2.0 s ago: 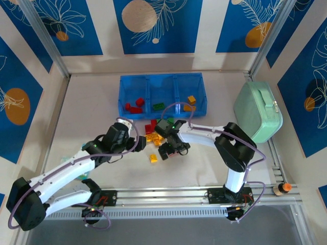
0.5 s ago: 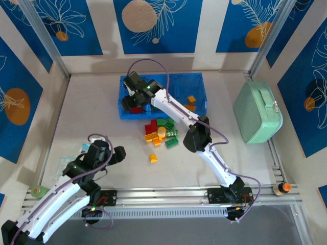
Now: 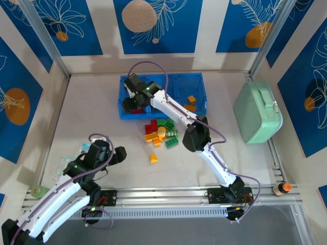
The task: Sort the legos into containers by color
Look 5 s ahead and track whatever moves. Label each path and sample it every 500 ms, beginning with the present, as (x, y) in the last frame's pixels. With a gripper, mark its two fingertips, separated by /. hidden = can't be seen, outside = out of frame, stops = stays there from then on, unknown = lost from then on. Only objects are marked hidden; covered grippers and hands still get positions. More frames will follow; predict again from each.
small yellow lego brick: (153, 158) hidden hidden hidden hidden hidden hidden hidden (185, 106) stops
robot's left gripper: (108, 156)/(123, 151) (113, 153)/(128, 151) (131, 152)/(145, 154) (146, 157)/(156, 160) (155, 155)/(160, 156) (173, 124)/(178, 125) (183, 95)/(187, 96) (176, 92)/(189, 97) (149, 113)/(163, 117) (130, 132)/(144, 134) (125, 134)/(139, 135)
robot's right gripper: (128, 108)/(137, 105) (128, 103)/(142, 98) (158, 108)/(175, 105) (179, 123)/(195, 123) (193, 124)/(209, 127) (200, 136)/(215, 141) (200, 137)/(215, 143) (192, 140)/(209, 142) (172, 144)/(189, 140) (165, 144)/(179, 138) (167, 147)/(176, 143)

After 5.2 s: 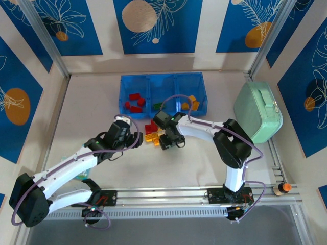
green lego brick: (171, 144) hidden hidden (160, 109) stops
red lego brick: (149, 129) (149, 129) (149, 129) (149, 129) (149, 129) (149, 130) (147, 131) (143, 131) (140, 128) hidden hidden
robot's left gripper: (125, 134)/(139, 135) (121, 137)/(135, 137) (115, 139)/(130, 140) (117, 139)/(132, 141) (131, 132)/(145, 131) (139, 128)/(149, 126) (142, 127)/(150, 126) (140, 130)/(144, 129) (131, 111)/(134, 110) (123, 91)/(136, 89) (140, 119)/(150, 119)
robot's right gripper: (167, 146)/(177, 141) (156, 102)/(167, 100) (156, 98)/(167, 97) (155, 100)/(171, 98) (167, 104)/(184, 102) (178, 113)/(194, 114) (182, 115)/(198, 116) (182, 116)/(198, 117) (184, 119)/(199, 120) (186, 121)/(202, 123) (187, 124)/(203, 126)

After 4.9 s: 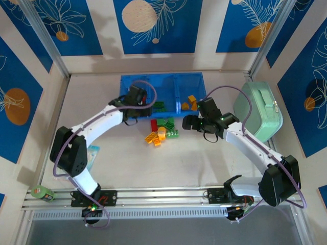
long red lego brick: (154, 125) (154, 126) hidden hidden hidden (141, 129) (131, 104) (137, 104) stops
robot's left gripper: (136, 110)/(147, 110) (146, 126)/(155, 126) (150, 125)/(156, 125) (139, 129)/(147, 128) (139, 130)/(148, 129) (139, 130)/(143, 130) (129, 100)/(133, 99) (127, 95)/(138, 94) (125, 110)/(137, 109) (125, 138)/(136, 137) (125, 144)/(136, 143)
robot's right gripper: (187, 124)/(203, 126) (187, 125)/(203, 126) (189, 125)/(204, 127) (188, 125)/(204, 127) (187, 126)/(203, 128) (188, 127)/(203, 129) (188, 127)/(203, 129) (187, 128)/(203, 130) (177, 132)/(193, 132) (165, 130)/(178, 129) (159, 134)/(170, 132)

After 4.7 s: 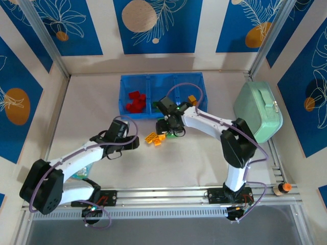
rounded yellow lego brick: (161, 133) (161, 133) (161, 133) (161, 133) (162, 128) (177, 110) (193, 103) hidden hidden (184, 104) (184, 104)
robot's left gripper: (125, 143)/(136, 142) (125, 145)/(136, 144) (124, 145)/(135, 144) (124, 145)/(135, 144) (124, 145)/(135, 144) (128, 145)/(139, 145) (134, 146)/(145, 147) (138, 141)/(149, 141) (140, 137)/(151, 137) (137, 139)/(148, 139) (136, 140)/(147, 140)
robot's right gripper: (162, 131)/(174, 130) (158, 135)/(169, 133) (158, 132)/(166, 131) (157, 132)/(166, 131) (158, 132)/(165, 131) (177, 107)/(184, 108) (187, 100)/(201, 101) (178, 103)/(193, 103) (168, 129)/(185, 129) (165, 132)/(179, 132) (167, 134)/(177, 133)

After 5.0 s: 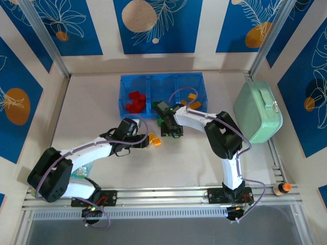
patterned green lego brick: (172, 133) hidden (162, 105) (165, 98) (166, 95) (166, 95) hidden hidden hidden hidden (166, 95)
long yellow lego brick: (149, 139) (149, 139) (149, 139) (149, 139) (149, 139) (150, 138) (156, 128) (165, 112) (181, 100) (194, 101) (197, 104)
robot's left gripper: (136, 140)/(147, 140) (134, 140)/(145, 141) (133, 140)/(144, 141) (136, 141)/(147, 143) (142, 139)/(152, 142) (143, 140)/(151, 143) (146, 140)/(151, 141) (156, 122)/(160, 124) (178, 105)/(182, 106) (183, 97)/(192, 100) (170, 101)/(181, 106)
robot's right gripper: (167, 134)/(177, 133) (160, 103)/(170, 103) (156, 100)/(171, 99) (159, 111)/(175, 110) (173, 122)/(189, 123) (182, 125)/(197, 127) (190, 125)/(204, 129) (196, 126)/(210, 131) (201, 133)/(215, 139) (201, 132)/(215, 139) (189, 134)/(205, 138)

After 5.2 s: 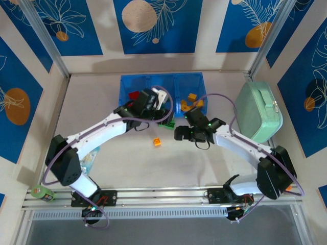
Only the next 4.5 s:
small yellow lego brick: (157, 142) (157, 142) (156, 142) (153, 143) (152, 143) (155, 135) hidden (193, 103) stops
robot's left gripper: (160, 110)/(171, 115) (130, 135)/(142, 134) (123, 136)/(135, 135) (123, 136)/(134, 135) (123, 136)/(134, 135) (123, 136)/(134, 135) (127, 139)/(138, 138) (134, 138)/(145, 137) (145, 129)/(156, 128) (153, 120)/(164, 120)
robot's right gripper: (179, 135)/(194, 136) (161, 134)/(174, 133) (155, 141)/(165, 139) (152, 143)/(161, 142) (150, 145)/(155, 144) (161, 127)/(165, 126) (192, 103)/(196, 104) (186, 94)/(202, 96) (186, 109)/(203, 112) (188, 118)/(204, 121)

